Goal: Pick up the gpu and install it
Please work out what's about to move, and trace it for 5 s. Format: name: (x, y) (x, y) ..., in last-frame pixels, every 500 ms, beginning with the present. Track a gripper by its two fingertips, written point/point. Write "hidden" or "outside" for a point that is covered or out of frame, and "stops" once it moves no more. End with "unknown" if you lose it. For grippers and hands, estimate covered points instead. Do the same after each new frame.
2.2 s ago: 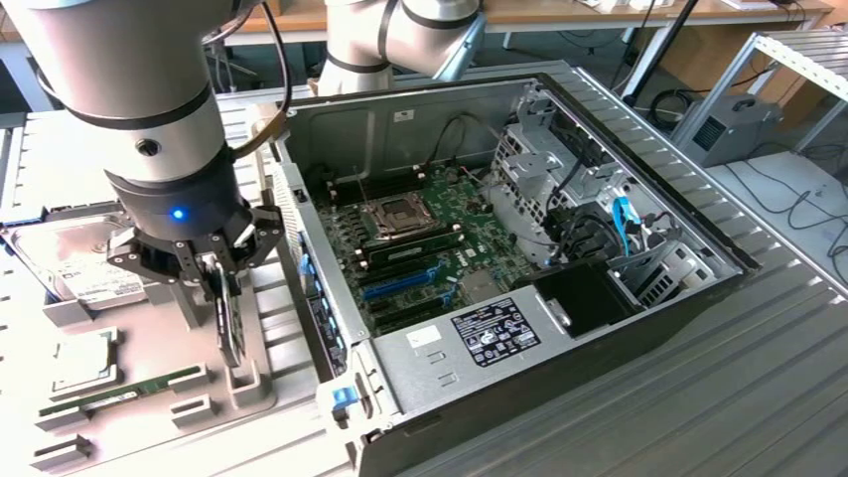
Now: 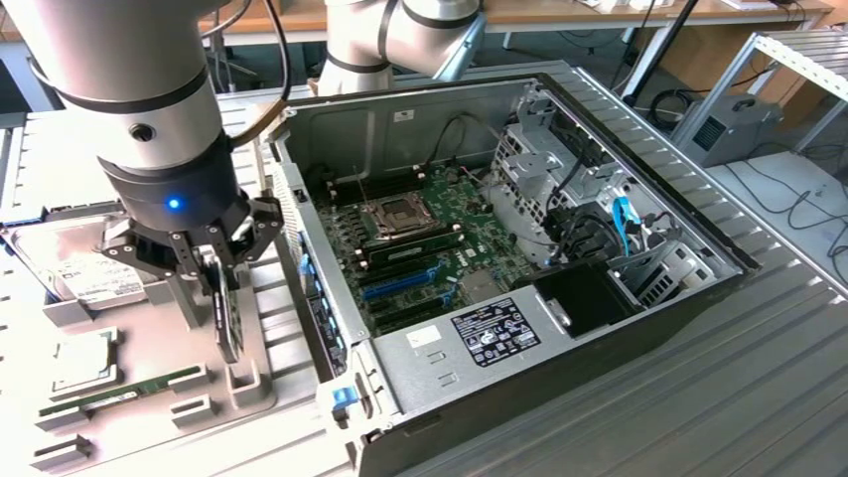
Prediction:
graphics card: (229, 309) (228, 307) (228, 305) (228, 304) (227, 302) (226, 300) (225, 298) (224, 296) stops
gripper: (234, 284)/(215, 288) (233, 282)/(215, 286) (233, 281)/(214, 285) (232, 279)/(213, 284) (232, 278)/(213, 282) (231, 276)/(212, 280) (231, 274)/(211, 278) (230, 271)/(210, 275) (229, 268)/(209, 272) stops

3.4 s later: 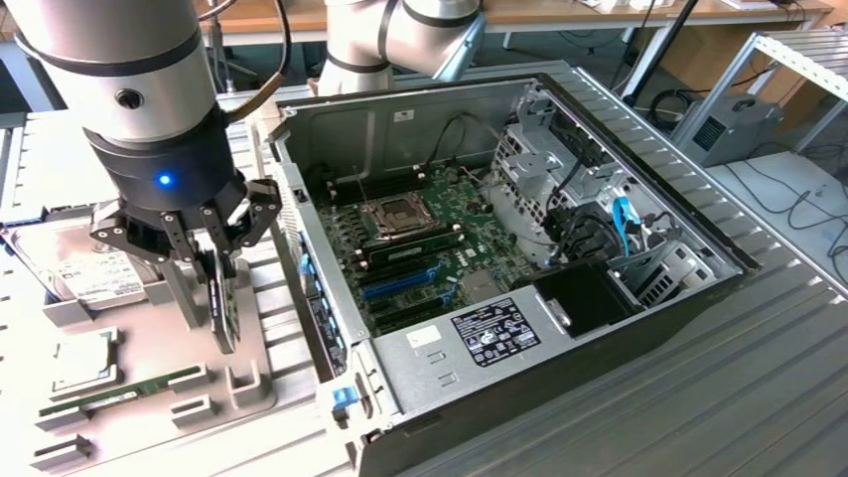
graphics card: (224, 297) (223, 295) (222, 293) (221, 291) (221, 288) (220, 285) (219, 283) (219, 281) stops
gripper: (230, 272)/(211, 276) (229, 269)/(210, 273) (228, 266)/(208, 270) (228, 264)/(208, 268) (227, 262)/(207, 266) (226, 260)/(206, 264) (225, 257)/(205, 262) (225, 256)/(204, 260) stops

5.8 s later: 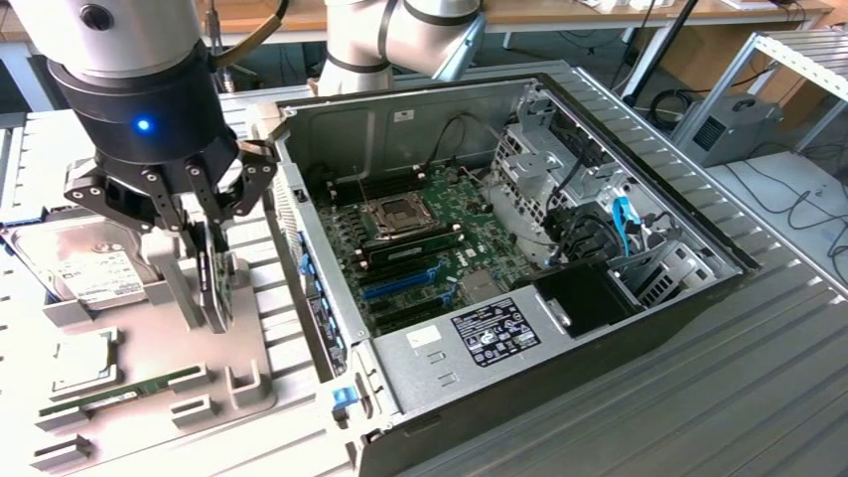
graphics card: (213, 272) (213, 269) (212, 267) (212, 265) (211, 262) (211, 260) (210, 259) (209, 257) (208, 256) stops
gripper: (222, 246)/(201, 250) (221, 244)/(200, 248) (220, 241)/(199, 245) (219, 238)/(197, 242) (218, 235)/(197, 239) (218, 233)/(196, 237) (217, 231)/(195, 235) (216, 229)/(194, 233) (215, 227)/(193, 231) stops

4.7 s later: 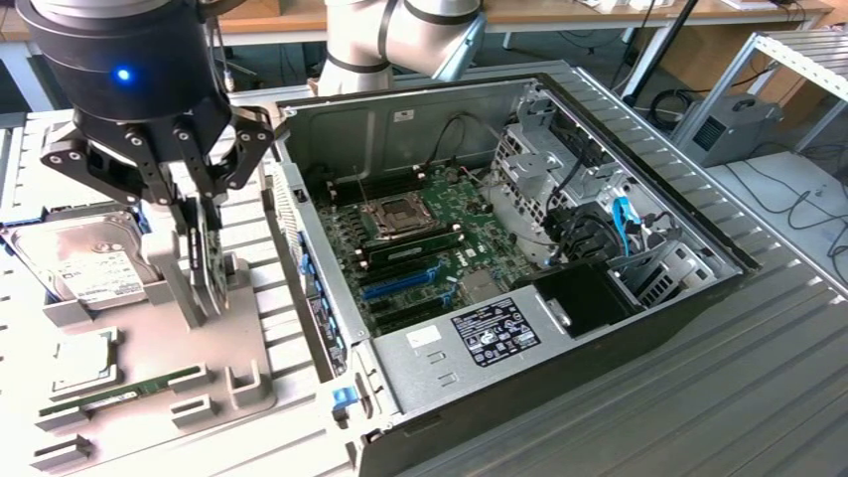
graphics card: (207, 252) (206, 249) (205, 247) (204, 244) (203, 241) (200, 232) (196, 219) (193, 209) (190, 200) (186, 191) (183, 181)
gripper: (214, 224)/(192, 227) (213, 221)/(191, 224) (213, 218)/(190, 222) (212, 215)/(189, 219) (211, 212)/(188, 216) (210, 210)/(187, 214) (205, 195)/(181, 199) (196, 167)/(170, 171) (192, 155)/(165, 158) (190, 148)/(163, 151) (190, 148)/(162, 151)

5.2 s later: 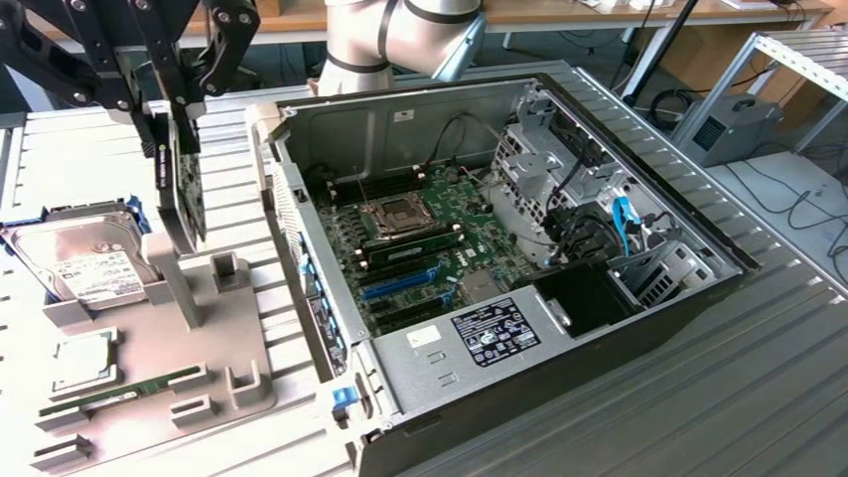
graphics card: (182, 178) (187, 179) (192, 181) (197, 183) (203, 186) (209, 189) (215, 192) (219, 193) (224, 195) (228, 197) (232, 199)
gripper: (190, 148)/(162, 151) (192, 149)/(164, 153) (197, 152)/(170, 155) (205, 154)/(179, 158) (211, 159)/(186, 162) (218, 162)/(192, 166) (222, 164)/(197, 168) (226, 166)/(201, 169) (230, 167)/(206, 170) (234, 168)/(210, 172) (238, 169)/(214, 173)

